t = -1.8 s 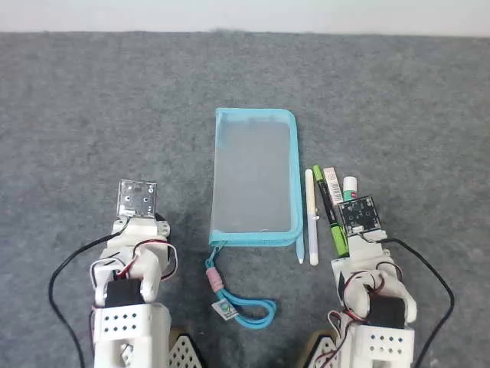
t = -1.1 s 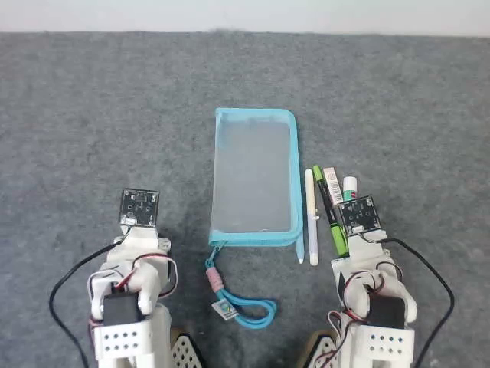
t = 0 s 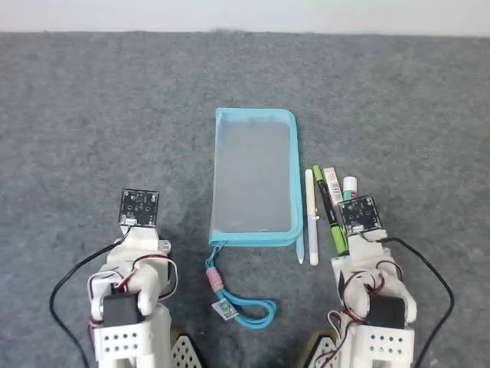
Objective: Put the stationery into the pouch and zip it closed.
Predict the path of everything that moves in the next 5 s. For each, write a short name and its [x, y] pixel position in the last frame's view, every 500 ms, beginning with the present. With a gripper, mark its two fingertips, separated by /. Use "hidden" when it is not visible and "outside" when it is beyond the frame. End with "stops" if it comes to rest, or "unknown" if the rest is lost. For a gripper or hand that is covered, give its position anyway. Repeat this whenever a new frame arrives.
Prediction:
blue mesh zipper pouch: [256, 178] [256, 178] [256, 178] [251, 173] [234, 141] [229, 135] [226, 132] [226, 132] [226, 132] [234, 138] [238, 146]
left gripper: [149, 230]/[155, 231] [149, 230]/[155, 231] [149, 230]/[155, 231] [149, 230]/[155, 231] [149, 230]/[155, 231] [149, 230]/[155, 231] [149, 230]/[155, 231] [149, 230]/[155, 231] [149, 230]/[155, 231] [148, 229]/[154, 230] [126, 208]/[133, 208]
right gripper: [348, 241]/[354, 240] [354, 225]/[361, 224] [302, 228]/[309, 224] [283, 225]/[291, 220] [287, 180]/[297, 176] [260, 188]/[277, 180] [239, 198]/[261, 185] [244, 197]/[265, 185] [250, 196]/[268, 186] [260, 200]/[272, 192] [257, 204]/[265, 198]

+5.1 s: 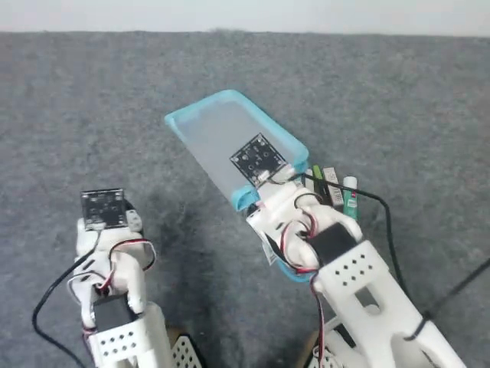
blue mesh zipper pouch: [237, 146] [235, 142] [234, 136] [234, 136] [232, 136] [229, 133] [235, 135] [246, 140] [256, 144] [248, 145] [237, 146]
left gripper: [115, 199]/[122, 198] [128, 176]/[136, 176] [165, 168]/[192, 174] [177, 167]/[218, 179] [182, 166]/[229, 179] [174, 163]/[221, 173] [170, 161]/[215, 170] [169, 161]/[212, 169] [167, 160]/[209, 169] [167, 159]/[194, 164] [168, 157]/[177, 158]
right gripper: [253, 204]/[260, 198] [245, 190]/[253, 184] [240, 174]/[250, 169] [241, 177]/[250, 171] [243, 182]/[252, 176] [246, 189]/[255, 183] [244, 197]/[253, 191] [237, 205]/[246, 199] [231, 213]/[240, 206] [242, 208]/[251, 201] [254, 201]/[263, 194]

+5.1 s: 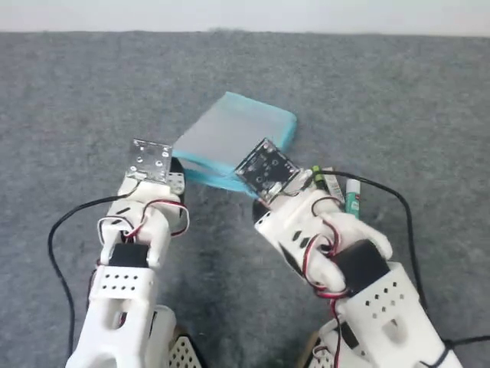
blue mesh zipper pouch: [235, 146] [211, 137] [195, 134] [195, 134] [195, 134] [195, 134] [197, 134] [230, 134] [245, 138] [251, 139] [247, 136]
green and white glue stick: [352, 207] [352, 207] [352, 207] [352, 208] [352, 208] [352, 209] [350, 210] [328, 191] [290, 200] hidden hidden
left gripper: [168, 156]/[174, 157] [151, 162]/[157, 163] [142, 162]/[149, 162] [143, 162]/[149, 162] [143, 162]/[149, 162] [143, 162]/[149, 162] [145, 162]/[152, 162] [190, 167]/[196, 169] [202, 170]/[209, 171] [207, 171]/[214, 172] [209, 170]/[215, 172]
right gripper: [256, 199]/[266, 193] [270, 188]/[282, 180] [292, 200]/[317, 186] [308, 203]/[332, 193] [324, 207]/[348, 200] [340, 210]/[363, 207] [341, 212]/[358, 209] [323, 207]/[341, 201] [288, 213]/[302, 203] [262, 189]/[276, 179] [248, 161]/[266, 151]

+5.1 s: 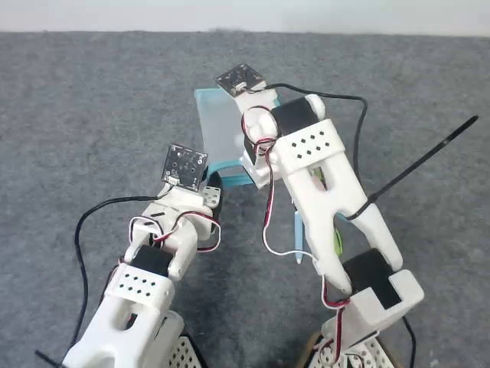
blue mesh zipper pouch: [245, 136] [249, 138] [250, 138] [257, 144] [261, 152] [260, 156] [238, 147] [210, 146] [203, 146] stops
green and white glue stick: hidden [232, 117] [230, 115] [244, 117] [256, 124] [259, 129] [231, 121] [194, 118] [185, 117] stops
left gripper: [209, 170]/[215, 172] [207, 171]/[214, 173] [207, 171]/[214, 173] [208, 171]/[214, 173] [209, 172]/[215, 173] [206, 172]/[212, 174] [185, 170]/[191, 171] [154, 171]/[160, 172] [147, 172]/[153, 172] stops
right gripper: [247, 157]/[265, 147] [253, 170]/[274, 157] [250, 173]/[272, 159] [256, 177]/[276, 162] [257, 185]/[278, 170] [259, 191]/[280, 176] [268, 186]/[290, 173] [300, 192]/[321, 182] [313, 193]/[332, 186] [319, 192]/[337, 187] [322, 191]/[339, 188]

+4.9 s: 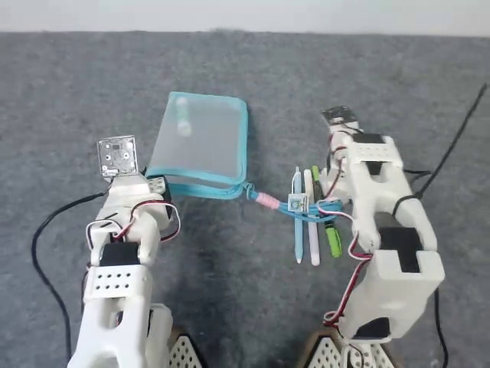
blue mesh zipper pouch: [200, 146] [212, 143] [224, 141] [235, 143] [238, 142] [233, 137] [231, 136] [225, 142] [220, 143] stops
green and white glue stick: [183, 117] [190, 116] [198, 115] [210, 115] [215, 115] [209, 113] [213, 106] [219, 104] stops
pink pencil lead case: [332, 192] [321, 184] [311, 177] [264, 195] [256, 189] hidden [224, 126] [217, 126] stops
left gripper: [144, 171]/[150, 172] [158, 168]/[165, 169] [173, 165]/[179, 166] [183, 164]/[189, 166] [189, 166]/[196, 167] [192, 167]/[198, 170] [192, 167]/[198, 170] [174, 165]/[181, 166] [165, 164]/[171, 166] stops
right gripper: [324, 192]/[341, 189] [316, 191]/[331, 186] [309, 189]/[321, 184] [266, 205]/[276, 196] [252, 186]/[264, 177] [244, 159]/[258, 150] [252, 153]/[269, 145] [307, 197]/[324, 192] [317, 231]/[337, 225] [316, 238]/[338, 228] [319, 237]/[332, 230]

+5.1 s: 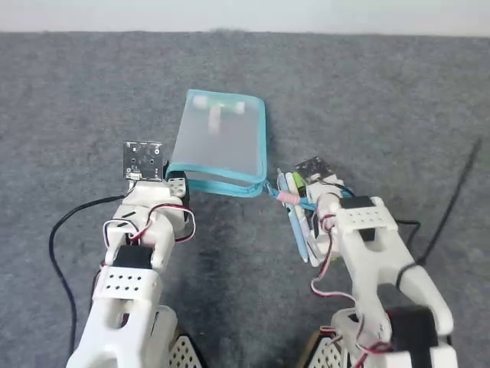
blue mesh zipper pouch: [220, 143] [220, 143] [220, 143] [220, 143] [220, 143] [220, 143] [218, 140] [216, 136] [218, 135] [237, 142] [229, 143]
green and white glue stick: [219, 104] [219, 104] [219, 104] [219, 104] [219, 104] [219, 104] [212, 103] [203, 101] [201, 100] [224, 103] [223, 105]
pink pencil lead case: [214, 125] [214, 125] [214, 125] [214, 125] [214, 125] [214, 125] [210, 123] [204, 121] [204, 120] [225, 123] [220, 124]
green and black marker: [317, 216] [338, 212] [337, 202] [329, 188] [275, 189] [262, 207] [261, 195] [261, 175] [258, 159] [248, 159] [236, 162]
left gripper: [165, 164]/[171, 166] [165, 164]/[171, 166] [165, 164]/[171, 166] [165, 164]/[171, 166] [165, 164]/[171, 166] [165, 164]/[171, 166] [166, 164]/[173, 166] [168, 164]/[174, 166] [173, 165]/[179, 167] [193, 169]/[199, 172] [179, 166]/[185, 167]
right gripper: [319, 236]/[331, 230] [340, 229]/[350, 225] [342, 224]/[352, 219] [337, 216]/[347, 210] [290, 215]/[299, 207] [284, 232]/[292, 224] [279, 215]/[287, 207] [270, 189]/[279, 182] [261, 169]/[272, 161] [247, 173]/[264, 161] [264, 189]/[283, 177]

